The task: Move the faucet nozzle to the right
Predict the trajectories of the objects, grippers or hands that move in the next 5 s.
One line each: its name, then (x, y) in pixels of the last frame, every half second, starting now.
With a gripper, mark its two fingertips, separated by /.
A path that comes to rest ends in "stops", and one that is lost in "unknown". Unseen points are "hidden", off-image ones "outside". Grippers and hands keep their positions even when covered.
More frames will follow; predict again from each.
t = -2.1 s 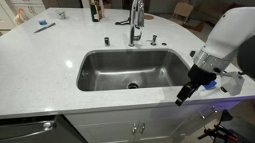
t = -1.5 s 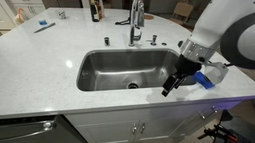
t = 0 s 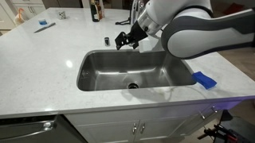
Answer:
chrome gooseneck faucet: (137, 18) (137, 18) (137, 18) (137, 18) (137, 18) (137, 18) (137, 18) (137, 18) (141, 17) (142, 17) (143, 17)
gripper: (132, 47)/(118, 48) (135, 33)/(120, 33) (138, 22)/(123, 22) (140, 18)/(126, 18) (137, 21)/(126, 21) (134, 18)/(131, 18) (135, 16)/(135, 16) (137, 16)/(136, 16) (148, 19)/(148, 19) (152, 21)/(152, 21) (156, 21)/(156, 21)

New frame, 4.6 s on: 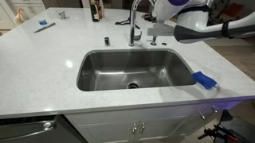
gripper: (153, 21)/(152, 21) (156, 21)/(156, 21) (161, 20)/(161, 20) (169, 19)/(169, 19) (169, 26)/(166, 25) (166, 33)/(157, 32) (170, 28)/(158, 27) (168, 25)/(163, 24) (162, 23)/(162, 23) (158, 21)/(157, 21) (158, 18)/(158, 18)

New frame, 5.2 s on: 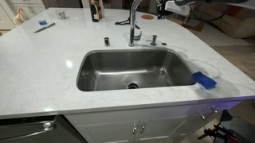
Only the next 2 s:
gripper: (158, 18)/(158, 18) (159, 18)/(159, 18) (156, 28)/(156, 28) (162, 28)/(161, 28) (168, 27)/(164, 26)

